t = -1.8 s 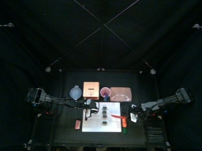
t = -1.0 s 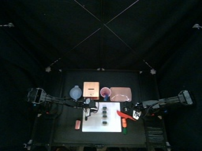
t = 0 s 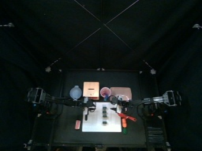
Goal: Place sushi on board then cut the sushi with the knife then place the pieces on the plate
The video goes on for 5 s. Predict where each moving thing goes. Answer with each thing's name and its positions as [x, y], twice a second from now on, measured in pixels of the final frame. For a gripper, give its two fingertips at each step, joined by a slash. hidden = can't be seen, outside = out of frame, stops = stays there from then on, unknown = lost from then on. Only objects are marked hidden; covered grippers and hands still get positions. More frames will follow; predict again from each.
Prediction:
dark green sushi piece: [104, 108] [104, 108] [104, 108] [105, 107] [113, 105] [114, 101] [115, 98] [116, 94] stops
dark green sushi piece: [104, 113] [104, 113] [104, 113] [104, 113] [104, 113] [104, 113] [104, 113] [104, 113] [104, 113] [105, 112] [110, 108]
robot's right gripper: [111, 109]/[111, 102] [105, 110]/[106, 103] [104, 110]/[105, 104] [104, 109]/[104, 106] [111, 106]/[112, 103] [114, 96]/[116, 93] [114, 96]/[117, 92] [108, 109]/[109, 103] [105, 115]/[105, 109] [103, 115]/[104, 110] [107, 111]/[108, 107]

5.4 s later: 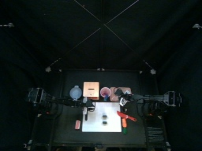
dark green sushi piece: [105, 117] [105, 117] [105, 117] [105, 117] [105, 117] [107, 114] [112, 106] [119, 95] [121, 93] stops
robot's right gripper: [117, 101]/[119, 98] [117, 99]/[120, 95] [114, 103]/[117, 98] [108, 116]/[109, 110] [105, 121]/[106, 114] [104, 120]/[104, 115] [111, 109]/[112, 105] [118, 95]/[120, 92] [118, 96]/[121, 92] [116, 101]/[118, 96] [108, 120]/[109, 113]

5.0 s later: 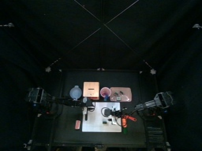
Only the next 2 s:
dark green sushi piece: [105, 123] [105, 123] [105, 123] [110, 114] [119, 99]
robot's right gripper: [108, 121]/[108, 114] [104, 126]/[104, 119] [104, 126]/[104, 120] [106, 121]/[106, 117] [117, 102]/[119, 99]

